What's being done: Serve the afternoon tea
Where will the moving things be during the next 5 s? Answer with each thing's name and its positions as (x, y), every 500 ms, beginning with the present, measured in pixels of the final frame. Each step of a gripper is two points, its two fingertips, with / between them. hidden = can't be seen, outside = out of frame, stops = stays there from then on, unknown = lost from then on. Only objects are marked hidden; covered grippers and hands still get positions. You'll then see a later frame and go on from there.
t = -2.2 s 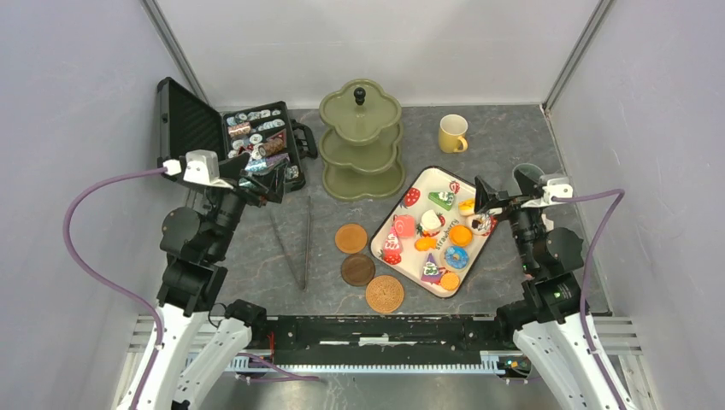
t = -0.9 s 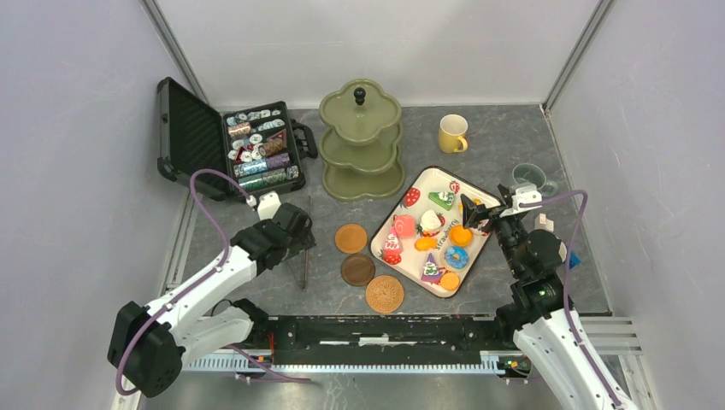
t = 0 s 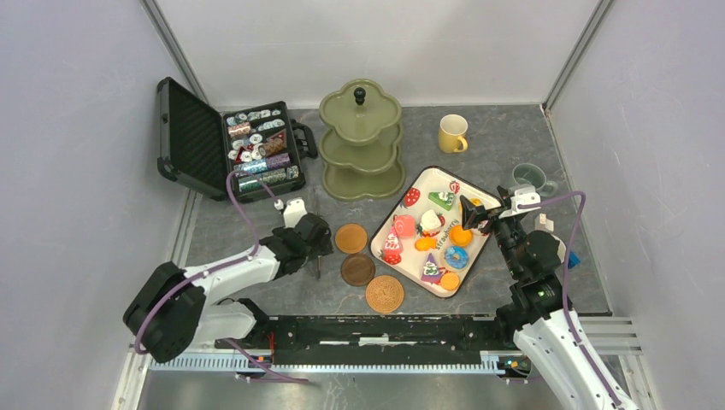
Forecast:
metal tongs: (312, 240) (317, 234) (315, 233) (313, 232) (328, 227) (354, 227) (375, 232) (379, 236) (381, 237) (388, 236) (393, 224)
pink donut: (404, 225) (404, 225) (404, 225) (404, 225) (404, 225) (404, 225) (404, 225) (404, 225) (404, 225) (409, 225) (411, 210)
robot's left gripper: (297, 251)/(325, 243) (297, 241)/(323, 233) (300, 239)/(319, 234) (297, 240)/(317, 235) (304, 230)/(326, 230) (347, 233)/(366, 236) (363, 235)/(380, 240) (368, 238)/(384, 244) (372, 238)/(387, 244) (375, 239)/(387, 244) (381, 229)/(392, 235)

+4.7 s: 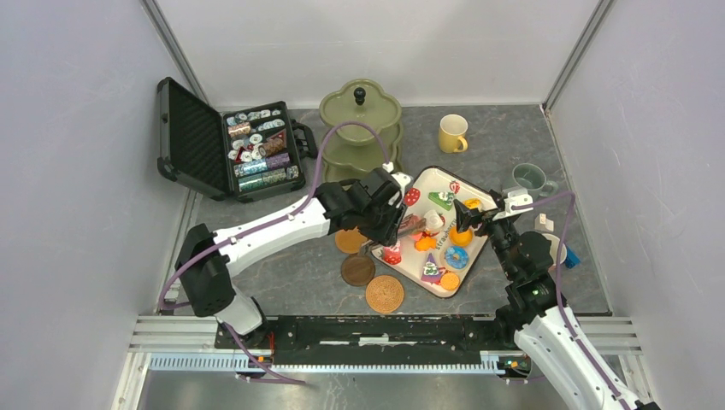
metal tongs: (394, 236) (392, 214) hidden hidden hidden hidden hidden hidden (446, 208) (449, 217) (451, 216)
pink donut: (412, 224) (410, 198) hidden hidden hidden hidden hidden hidden hidden hidden hidden
robot's left gripper: (383, 237)/(395, 243) (381, 215)/(391, 222) (392, 193)/(401, 200) (391, 181)/(396, 189) (384, 174)/(389, 183) (383, 173)/(390, 186) (395, 176)/(403, 188) (417, 192)/(428, 203) (437, 205)/(447, 215) (441, 215)/(451, 227) (440, 214)/(450, 226)
robot's right gripper: (456, 199)/(489, 190) (455, 200)/(488, 191) (454, 200)/(487, 191) (471, 197)/(506, 195) (479, 196)/(514, 197) (478, 196)/(514, 197) (478, 196)/(514, 197) (488, 194)/(524, 199) stops

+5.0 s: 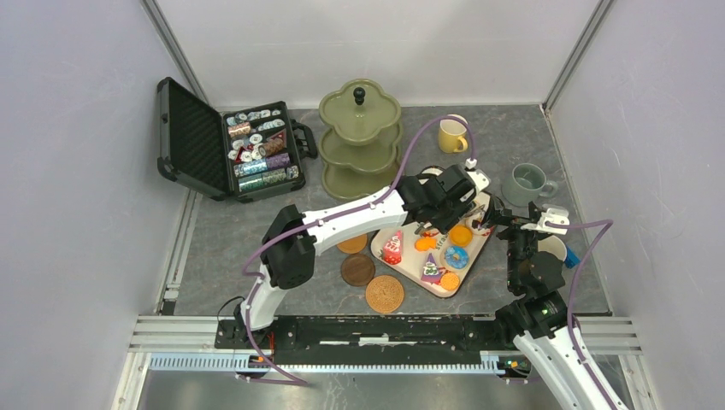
metal tongs: (451, 216) (451, 217) (448, 222) (426, 211) (426, 197) (416, 171) (407, 158) (406, 160) (411, 156) (423, 177) (412, 214)
yellow donut: hidden hidden hidden (418, 190) (420, 165) (408, 137) (395, 132) (390, 131) stops
robot's left gripper: (440, 214)/(450, 226) (442, 215)/(449, 223) (428, 215)/(435, 223) (402, 211)/(409, 219) (402, 192)/(409, 200) (399, 165)/(405, 172) (384, 146)/(390, 155) (381, 145)/(389, 157) (387, 147)/(396, 162) (410, 161)/(420, 174) (403, 207)/(415, 219)

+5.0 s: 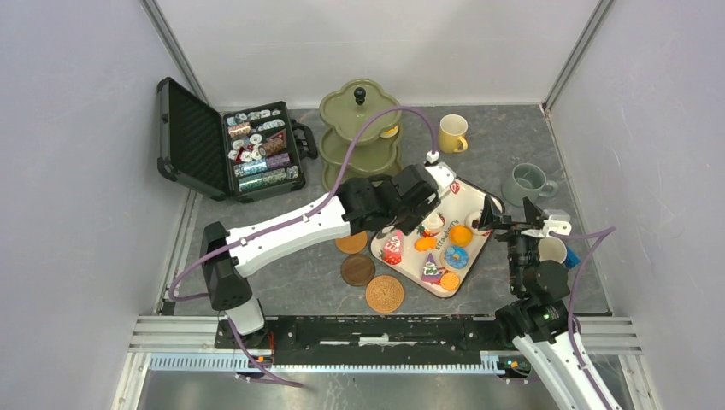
metal tongs: (412, 214) (439, 226) (452, 229) (453, 231) (454, 232) (457, 229) (445, 220) (391, 211) (336, 201) (300, 188) (312, 158)
white chocolate-striped donut: (478, 223) (478, 223) (478, 223) (478, 223) (478, 223) (479, 219) hidden hidden hidden (308, 147) hidden
robot's left gripper: (403, 208)/(415, 220) (432, 226)/(444, 237) (444, 224)/(456, 234) (442, 226)/(456, 237) (446, 227)/(460, 239) (447, 230)/(458, 240) (443, 217)/(454, 228) (408, 199)/(420, 209) (327, 201)/(342, 207) (291, 188)/(306, 190) (305, 160)/(320, 161)

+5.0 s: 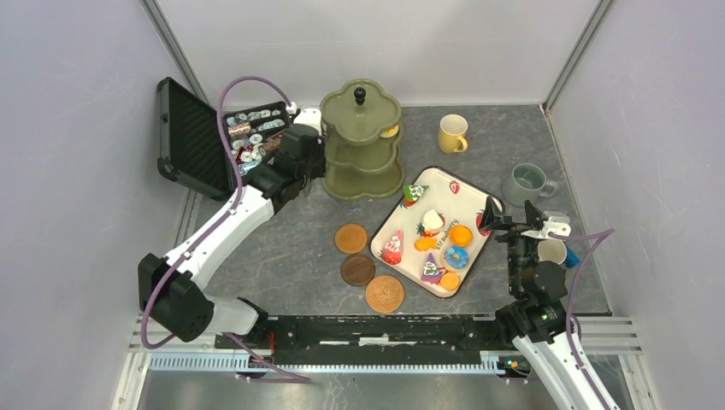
metal tongs: (313, 156) (325, 150) (331, 148) (333, 148) (321, 155) (313, 180) (333, 219) (390, 244) (434, 259) (435, 267) (434, 271)
robot's left gripper: (306, 159)/(321, 160) (325, 151)/(339, 152) (329, 153)/(346, 155) (328, 151)/(346, 154) (318, 157)/(334, 159) (300, 182)/(316, 184) (318, 216)/(331, 220) (383, 249)/(396, 258) (423, 256)/(435, 266) (421, 262)/(436, 274) (422, 264)/(437, 278)

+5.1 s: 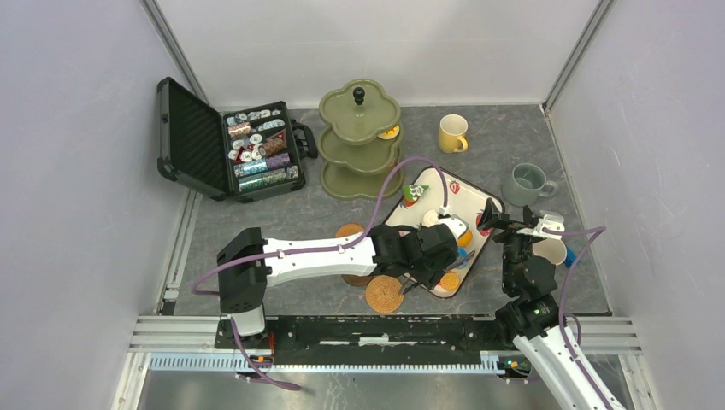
metal tongs: (434, 272) (434, 273) (434, 272) (434, 273) (435, 274) (435, 274) (433, 266) (410, 233) (341, 195) (313, 177) (320, 165)
blue donut: (455, 257) (455, 257) (455, 257) (456, 258) (456, 258) (457, 256) (454, 245) (432, 207) (355, 161) hidden hidden
robot's left gripper: (422, 265)/(437, 278) (421, 265)/(438, 280) (420, 262)/(438, 278) (425, 260)/(444, 275) (422, 266)/(441, 282) (421, 268)/(437, 282) (423, 267)/(434, 276) (403, 231)/(415, 240) (316, 191)/(331, 194) (300, 174)/(314, 174) (317, 167)/(330, 168)

